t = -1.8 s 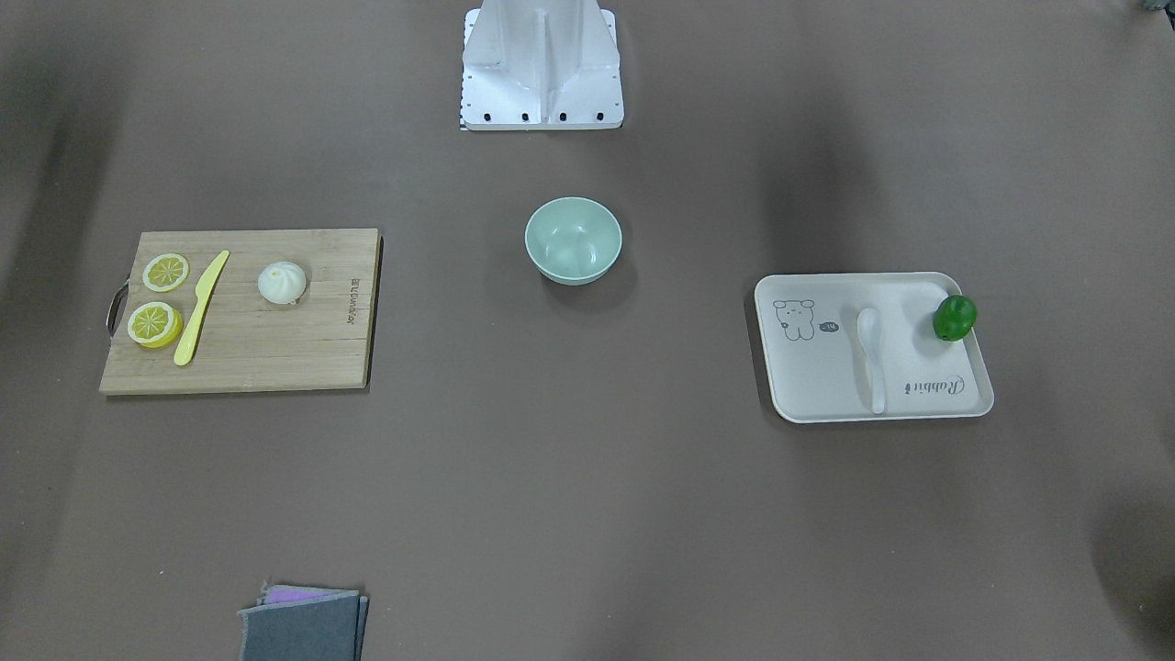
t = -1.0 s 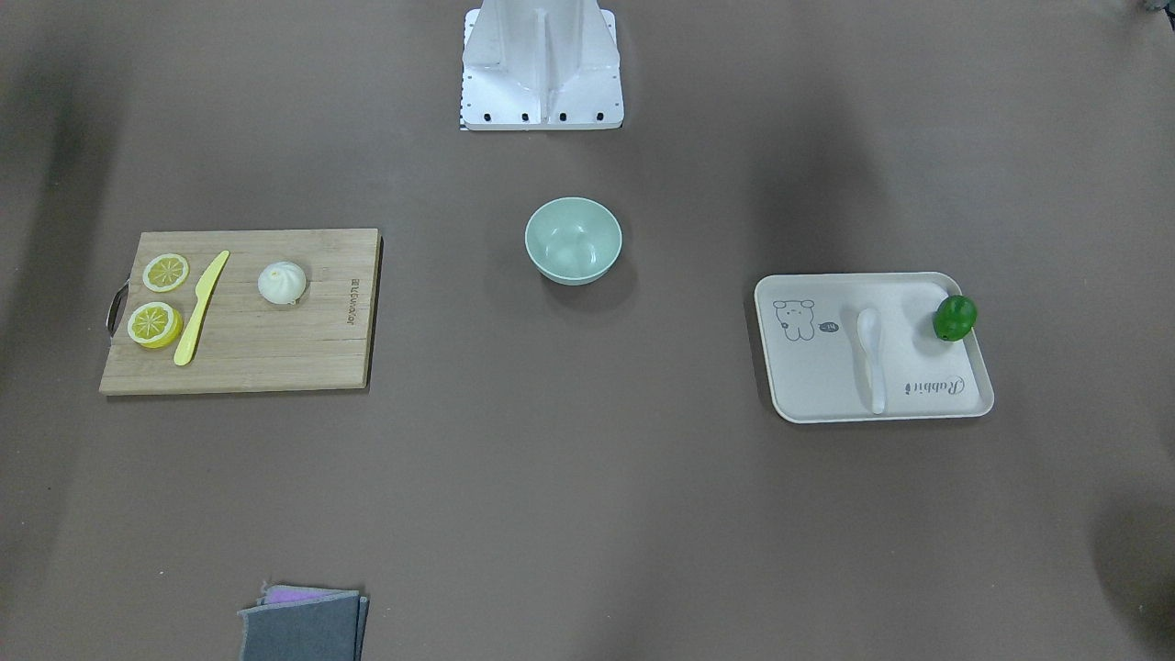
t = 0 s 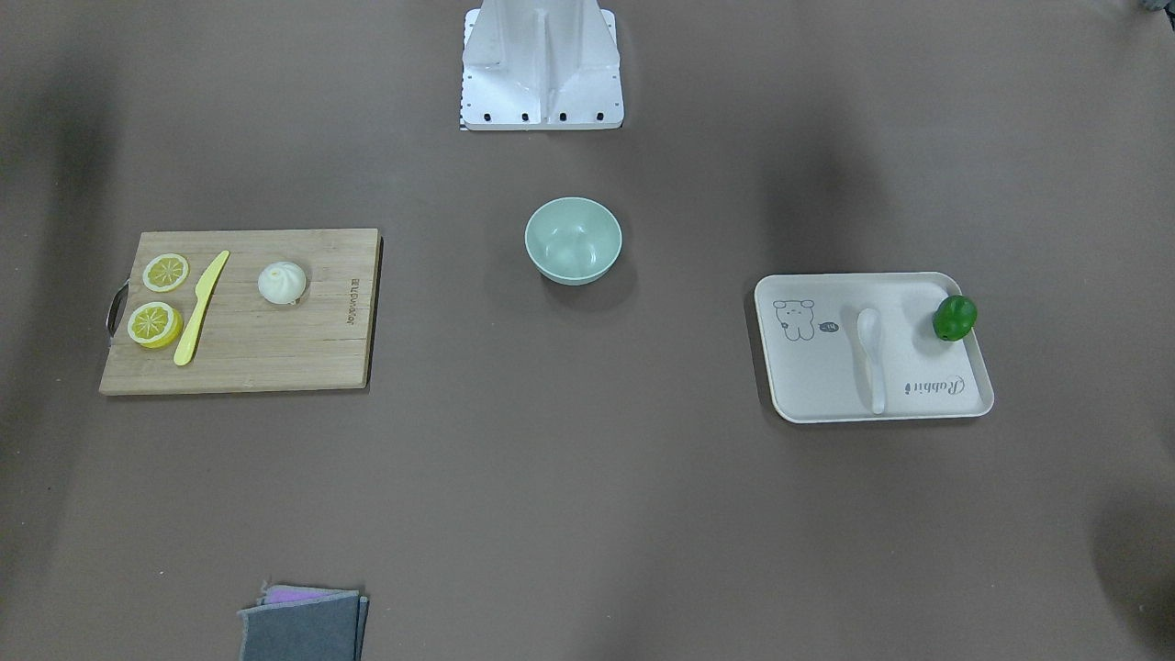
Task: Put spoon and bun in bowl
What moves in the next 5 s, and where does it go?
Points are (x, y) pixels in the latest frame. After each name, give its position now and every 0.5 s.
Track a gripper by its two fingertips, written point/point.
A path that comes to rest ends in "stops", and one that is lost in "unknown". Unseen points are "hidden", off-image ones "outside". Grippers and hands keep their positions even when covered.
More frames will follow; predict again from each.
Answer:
white spoon: (872, 356) (872, 356) (872, 356) (872, 356) (872, 356) (870, 356) (863, 356) (813, 347) (710, 321) (656, 294) (602, 267)
robot's left gripper: outside outside/(1155, 247) (1085, 324)/(1017, 305) (969, 368)/(905, 358) (911, 387)/(864, 383) (892, 384)/(855, 381) (880, 384)/(860, 382) (843, 377)/(831, 376) (695, 340)/(684, 339) (608, 294)/(598, 292) (585, 268)/(575, 265)
robot's right gripper: outside outside (48, 258)/outside (168, 281)/(86, 288) (184, 283)/(104, 289) stops

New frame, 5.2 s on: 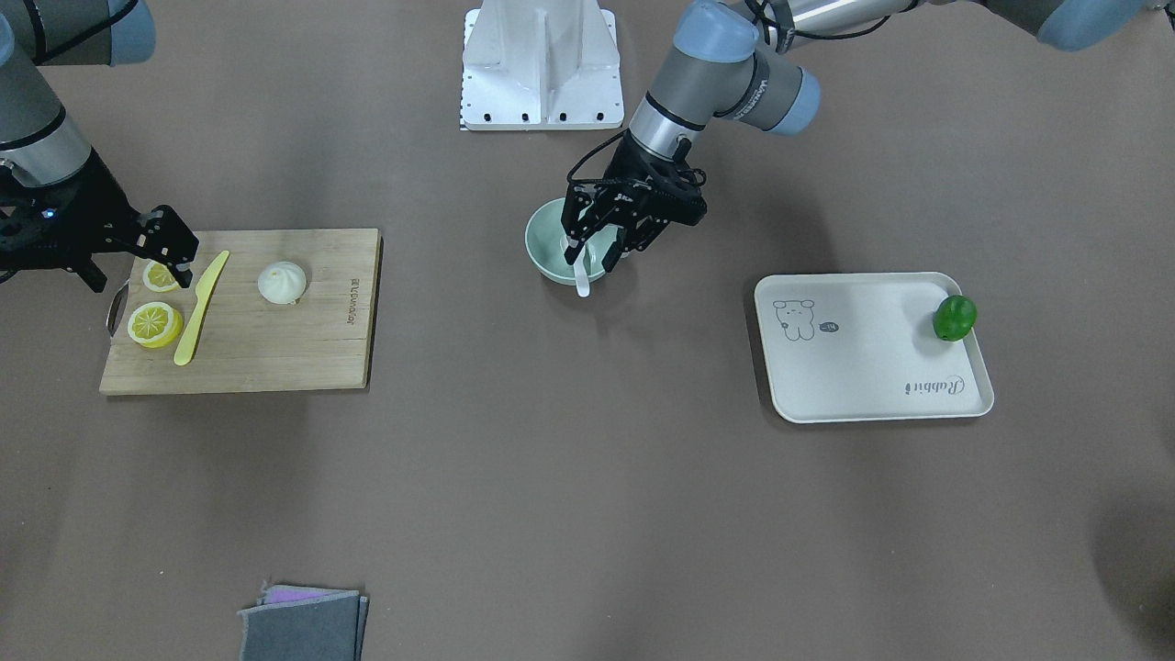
white bun: (281, 283) (281, 283) (281, 283) (302, 280) (344, 275) (386, 269) (448, 255) (511, 241) (557, 234) stops
robot's left gripper: (597, 269)/(569, 263) (683, 263)/(623, 248) (908, 287)/(842, 268) (1006, 283)/(937, 261) (1010, 282)/(941, 260) (1009, 282)/(940, 261) (1007, 285)/(939, 264) (1006, 286)/(938, 265) (1009, 288)/(942, 268) (1054, 283)/(988, 269) outside/(1109, 257)
robot's right gripper: (187, 283)/(107, 288) (202, 282)/(123, 284) (267, 277)/(194, 276) (303, 276)/(240, 273) (303, 282)/(277, 281) (396, 264)/(382, 263) (540, 218)/(532, 219) (590, 205)/(564, 210) (596, 208)/(533, 218) (462, 282)/(392, 290) (228, 316)/(144, 330)

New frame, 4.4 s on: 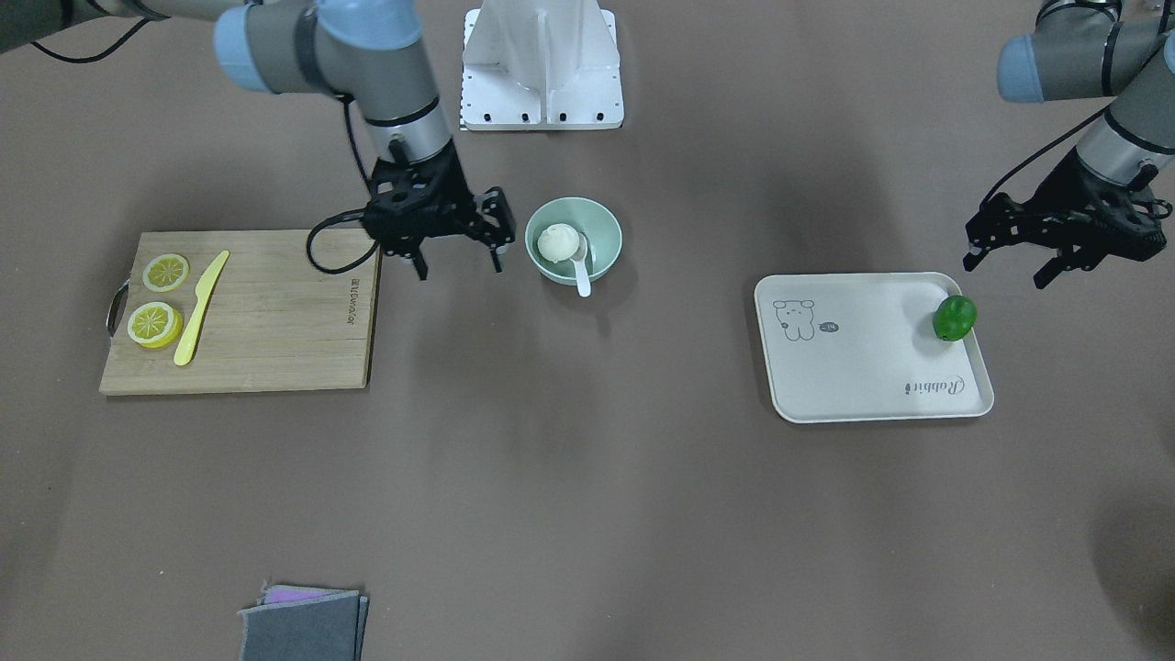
robot's left gripper: (1035, 285)/(969, 269) (1162, 266)/(1092, 262) outside/(1169, 231) outside outside outside stops
robot's right gripper: (498, 268)/(429, 276) (270, 317)/(189, 330) (34, 297)/outside outside outside stops

